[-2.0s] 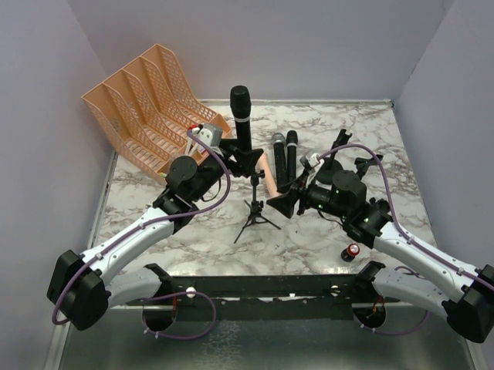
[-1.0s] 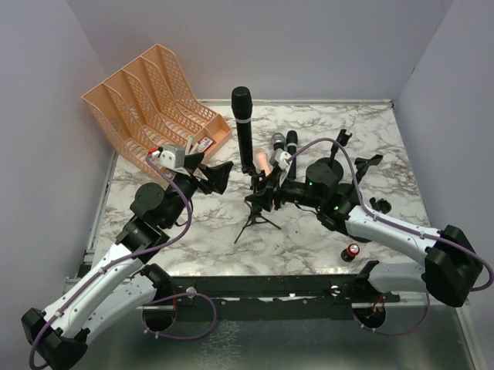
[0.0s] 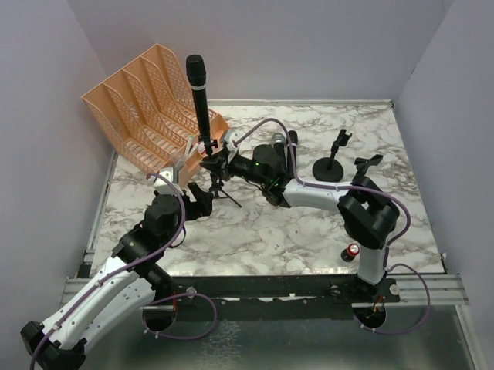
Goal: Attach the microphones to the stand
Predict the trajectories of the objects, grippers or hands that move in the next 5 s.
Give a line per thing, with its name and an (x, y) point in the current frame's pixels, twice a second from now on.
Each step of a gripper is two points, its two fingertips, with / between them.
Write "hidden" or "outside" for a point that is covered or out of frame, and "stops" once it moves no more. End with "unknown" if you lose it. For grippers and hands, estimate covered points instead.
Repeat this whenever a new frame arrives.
black microphone with white band: (201, 103) (182, 103) (170, 106) stops
black tripod stand: (216, 178) (201, 179) (193, 181) stops
round-base stand with ring holder: (367, 220) (367, 220) (367, 220) (367, 220) (367, 220) (367, 220) (367, 220) (367, 220) (367, 220) (349, 210) (306, 210)
robot's left gripper: (190, 197)/(212, 194) (187, 204)/(208, 198) (187, 207)/(208, 200) (189, 204)/(211, 199) (200, 194)/(223, 194) (217, 177)/(240, 180) (232, 173)/(253, 179) (237, 176)/(257, 182) stops
robot's right gripper: (200, 163)/(201, 161) (180, 161)/(181, 159) (173, 162)/(181, 152) (189, 172)/(200, 157) (246, 159)/(264, 153) (334, 146)/(356, 151) (366, 175)/(389, 186) (377, 194)/(397, 208) (378, 199)/(389, 206) (361, 185)/(373, 188) (320, 182)/(331, 180)

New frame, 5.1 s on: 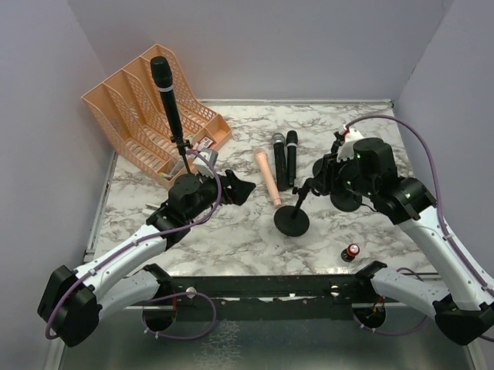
peach microphone: (268, 177) (268, 177) (268, 177) (268, 177) (268, 177) (268, 177) (268, 177) (268, 177) (268, 177) (274, 157) (280, 144)
round-base stand with ring holder: (296, 211) (268, 217) (262, 220) stops
robot's left gripper: (235, 179)/(255, 184) (220, 181)/(242, 183) (219, 183)/(241, 187) (229, 187)/(248, 194) (230, 188)/(249, 196) (230, 188)/(249, 196) (230, 188)/(249, 196) (231, 189)/(250, 196) (231, 189)/(249, 196) (233, 183)/(251, 190) (252, 164)/(269, 173)
robot's right gripper: (312, 181)/(322, 179) (263, 193)/(269, 185) (249, 197)/(256, 179) (256, 151)/(273, 145) (262, 170)/(278, 167) (279, 162)/(291, 162) (277, 163)/(290, 162) (260, 171)/(272, 167) (261, 174)/(267, 171) (265, 148)/(273, 146) (278, 134)/(284, 131)

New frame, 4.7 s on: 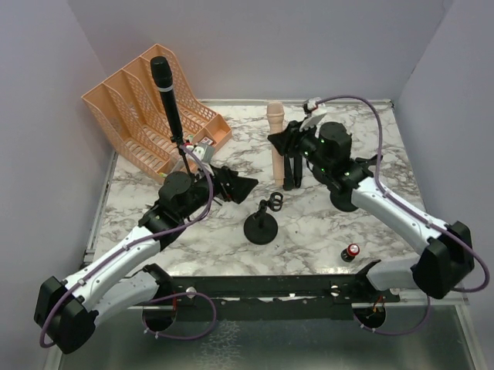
peach microphone: (276, 143) (283, 145) (285, 152) (287, 157) (294, 159) (307, 158) (308, 160) (309, 161) (298, 158) (287, 156) (283, 160)
robot's left gripper: (239, 173)/(257, 180) (263, 160)/(276, 172) (283, 174)/(285, 177) (284, 178)/(286, 184) (282, 178)/(286, 190) (258, 187)/(267, 208) (264, 197)/(267, 214) (270, 202)/(270, 205) (265, 195)/(267, 199) stops
robot's right gripper: (270, 136)/(277, 133) (280, 137)/(285, 133) (280, 147)/(282, 143) (278, 151)/(282, 144) (280, 150)/(283, 145) (300, 146)/(305, 141) (306, 153)/(312, 148) (301, 155)/(307, 149) (281, 148)/(287, 142) (276, 148)/(281, 142) (271, 156)/(275, 149)

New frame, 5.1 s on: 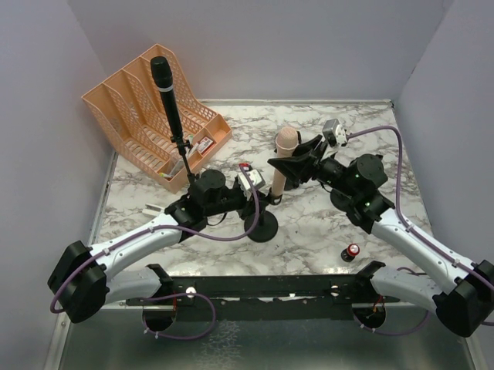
peach microphone: (283, 162) (287, 168) (296, 170) (295, 170) (291, 169) (287, 169) (283, 170) (281, 170) (282, 180) stops
robot's right gripper: (271, 158)/(275, 150) (274, 167)/(278, 159) (285, 165)/(289, 160) (283, 165)/(287, 160) (279, 163)/(283, 159) (274, 164)/(279, 162) (271, 164)/(277, 162) (268, 165)/(275, 163) (272, 172)/(278, 170) (274, 172)/(280, 170) (271, 168)/(279, 166)

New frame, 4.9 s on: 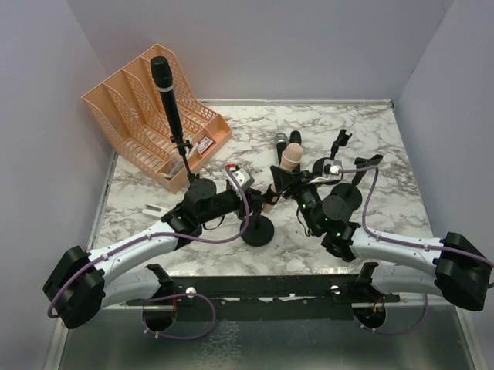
black microphone with white band: (170, 106) (170, 106) (170, 106) (170, 106) (170, 106) (170, 106) (170, 106) (175, 109) (178, 112) stops
peach microphone: (282, 177) (275, 181) (268, 175) (263, 151) (243, 126) (226, 114) stops
round-base stand with ring holder: (259, 219) (260, 219) (260, 215) (256, 194) (242, 168) (228, 158) stops
robot's left gripper: (263, 195)/(265, 198) (264, 199)/(266, 203) (263, 195)/(265, 198) (257, 171)/(261, 173) (238, 148)/(242, 148) (223, 138)/(227, 138) (218, 137)/(233, 138) (210, 137)/(237, 139) (216, 147)/(243, 153) (236, 156)/(258, 170) (248, 162)/(267, 175)
robot's right gripper: (272, 165)/(280, 165) (263, 178)/(270, 172) (276, 183)/(287, 170) (297, 187)/(307, 176) (300, 186)/(310, 179) (299, 185)/(310, 180) (302, 176)/(316, 174) (313, 154)/(334, 159) (338, 134)/(361, 143) (354, 143)/(377, 152) (360, 158)/(380, 170)

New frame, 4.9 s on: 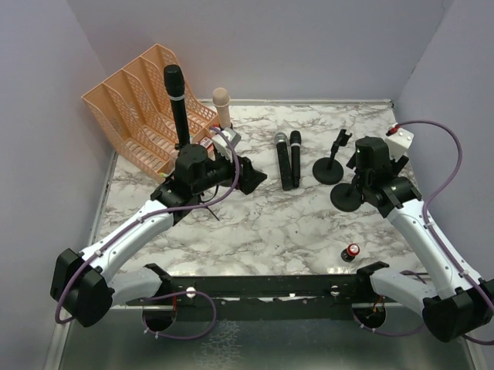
round-base stand with forked clip: (331, 160) (331, 160) (331, 160) (331, 160) (331, 160) (327, 156) (302, 174) (278, 196) (274, 202) (270, 209) (271, 208)
robot's left gripper: (246, 160)/(266, 175) (242, 166)/(264, 174) (245, 170)/(266, 177) (247, 170)/(267, 178) (246, 170)/(267, 178) (246, 170)/(266, 178) (244, 172)/(264, 180) (238, 177)/(259, 185) (244, 185)/(263, 196) (259, 192)/(273, 206) (271, 189)/(278, 195)
robot's right gripper: (362, 158)/(383, 170) (360, 154)/(380, 166) (338, 129)/(359, 134) (327, 138)/(346, 145) (332, 140)/(341, 144) (337, 141)/(341, 143) (309, 146)/(314, 147) (282, 185)/(286, 185) (269, 184)/(282, 185) (280, 170)/(293, 172) (301, 147)/(314, 152)

